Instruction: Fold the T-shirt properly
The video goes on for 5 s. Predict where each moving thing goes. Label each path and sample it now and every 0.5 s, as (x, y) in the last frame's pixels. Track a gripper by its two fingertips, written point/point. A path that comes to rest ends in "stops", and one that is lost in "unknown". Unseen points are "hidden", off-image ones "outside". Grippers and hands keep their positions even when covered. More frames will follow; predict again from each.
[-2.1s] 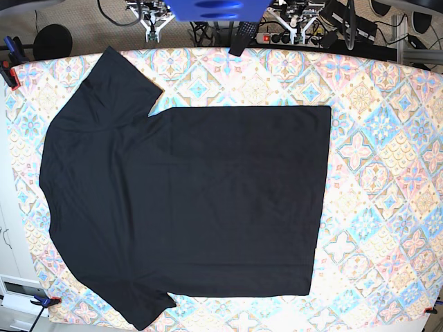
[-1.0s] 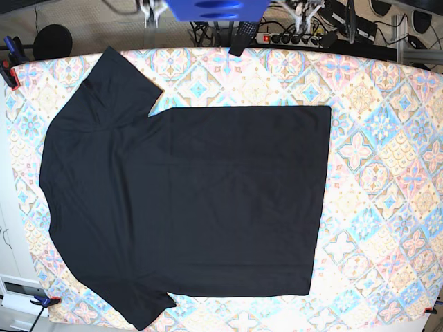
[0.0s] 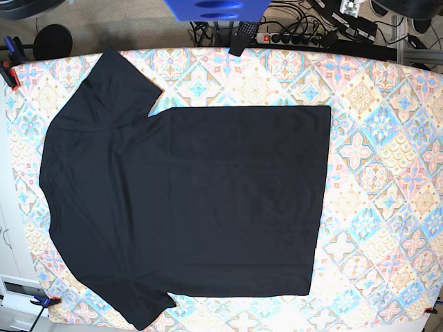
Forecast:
robot's left gripper: (347, 7)/(345, 7) (341, 57)/(339, 57) (323, 111)/(322, 111) (329, 99)/(312, 110) (330, 105)/(316, 119) (301, 117)/(301, 117) (301, 112)/(300, 112) stops
robot's right gripper: outside (54, 24)/(54, 23) (58, 53)/(58, 53) (59, 49)/(59, 49) (60, 53)/(59, 53) (75, 51)/(74, 51) (111, 52)/(100, 49) (120, 80)/(108, 75) (100, 67)/(88, 60) (107, 66)/(95, 59) (127, 65)/(115, 61)

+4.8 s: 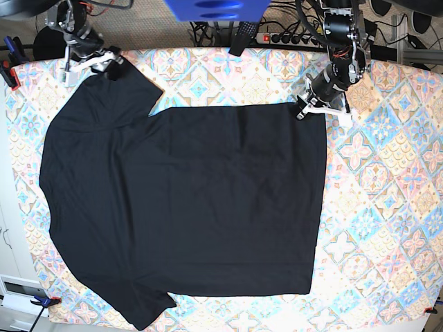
black T-shirt: (176, 194) (178, 191) (190, 164) (188, 149) (186, 165) (191, 182) stops
robot's left gripper: (301, 110)/(300, 111) (305, 105)/(305, 105) (327, 74)/(326, 74) (325, 61)/(324, 61) (327, 122)/(326, 123) (327, 145)/(326, 145) (326, 147)/(326, 148) (340, 138)/(330, 146) (339, 110)/(330, 120) (328, 100)/(322, 111) (322, 122)/(318, 130)
robot's right gripper: (126, 66)/(113, 61) (116, 60)/(115, 60) (101, 23)/(101, 23) (101, 11)/(101, 11) (94, 73)/(93, 74) (90, 140)/(89, 140) (110, 167)/(107, 167) (100, 148)/(90, 150) (92, 109)/(82, 110) (94, 103)/(84, 103) (99, 89)/(90, 88)

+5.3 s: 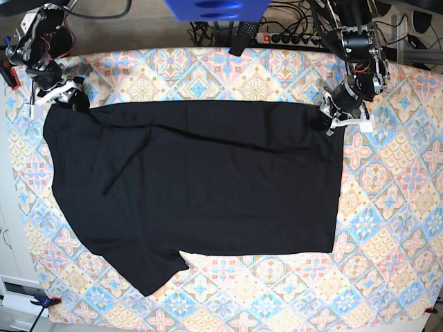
black T-shirt: (190, 182) (191, 181) (191, 180) (191, 180) (191, 180) (192, 178) (191, 167) (192, 138) (196, 129) stops
robot's left gripper: (318, 124)/(317, 124) (318, 118)/(317, 118) (316, 115)/(316, 115) (318, 112)/(317, 113) (318, 112)/(318, 113) (319, 109)/(318, 110) (321, 102)/(321, 103) (328, 69)/(327, 70) (331, 66)/(330, 67) (371, 76)/(361, 86) (386, 138)/(374, 147)
robot's right gripper: (91, 99)/(78, 96) (96, 104)/(83, 100) (90, 114)/(82, 106) (80, 116)/(70, 109) (73, 102)/(63, 95) (82, 124)/(72, 116) (70, 98)/(70, 98) (55, 54)/(55, 54) (58, 53)/(55, 51) (30, 47)/(23, 42) (20, 81)/(11, 77)

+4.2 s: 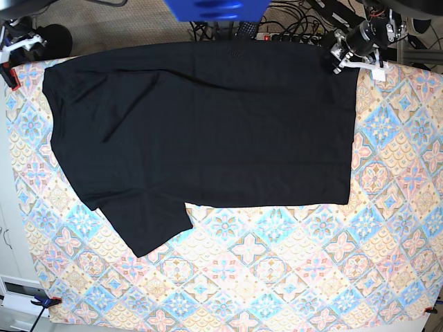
robot's left gripper: (336, 60)/(330, 67) (383, 98)/(373, 108) (387, 148)/(376, 160) (363, 174)/(350, 184) (351, 182)/(337, 191) (324, 178)/(322, 179) (328, 169)/(327, 169) (334, 151)/(332, 151) (339, 146)/(338, 146) stops
robot's right gripper: (47, 45)/(40, 40) (17, 60)/(10, 55) (37, 106)/(27, 103) (45, 122)/(34, 121) (47, 123)/(35, 123) (48, 136)/(36, 136) (71, 168)/(60, 169) (90, 180)/(78, 184) (91, 180)/(77, 186) (89, 178)/(74, 183) (80, 170)/(65, 172)

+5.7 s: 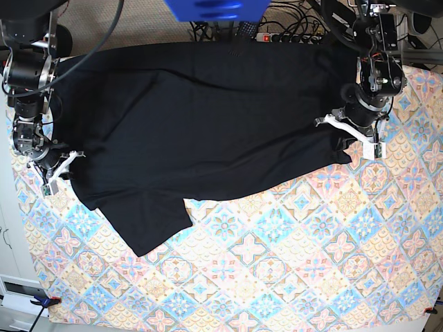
black T-shirt: (190, 123) (192, 124) (190, 118) (188, 109) (187, 100) (185, 93) stops
robot's left gripper: (339, 145)/(338, 145) (338, 145)/(337, 145) (346, 145)/(345, 145) (361, 137)/(359, 137) (362, 118)/(360, 118) (343, 99)/(341, 99) (341, 101)/(336, 101) (340, 101)/(336, 102) (340, 100)/(328, 101) (354, 96)/(336, 100) (363, 108)/(345, 113)
robot's right gripper: (76, 162)/(72, 163) (77, 178)/(76, 178) (56, 162)/(55, 162) (43, 145)/(42, 146) (47, 124)/(46, 124) (49, 109)/(47, 110) (43, 105)/(34, 108) (33, 124)/(22, 126) (86, 159)/(74, 167) (99, 154)/(87, 162) (104, 155)/(92, 161)

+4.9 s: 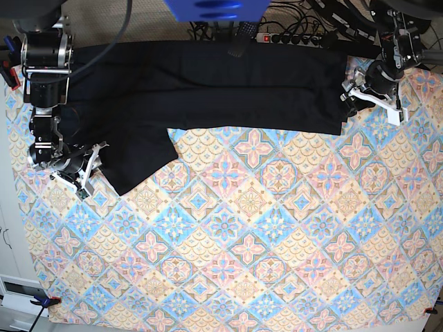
black T-shirt: (185, 93) (186, 93) (188, 91) (191, 88) (193, 86) (193, 86) (193, 86) (193, 86) (194, 87) (195, 89) (228, 96)
robot's left gripper: (363, 105)/(345, 111) (363, 108)/(345, 113) (364, 111)/(346, 117) (363, 110)/(346, 116) (363, 110)/(346, 116) (367, 114)/(349, 119) (366, 106)/(346, 105) (345, 98)/(326, 96) (326, 94)/(307, 91) (298, 79)/(295, 78) (378, 124)/(375, 124)
robot's right gripper: (101, 155)/(89, 161) (120, 150)/(110, 157) (101, 146)/(99, 147) (75, 110)/(74, 110) (67, 68)/(66, 69) (50, 73)/(37, 80) (50, 82)/(36, 88) (58, 84)/(44, 90) (58, 88)/(44, 95) stops

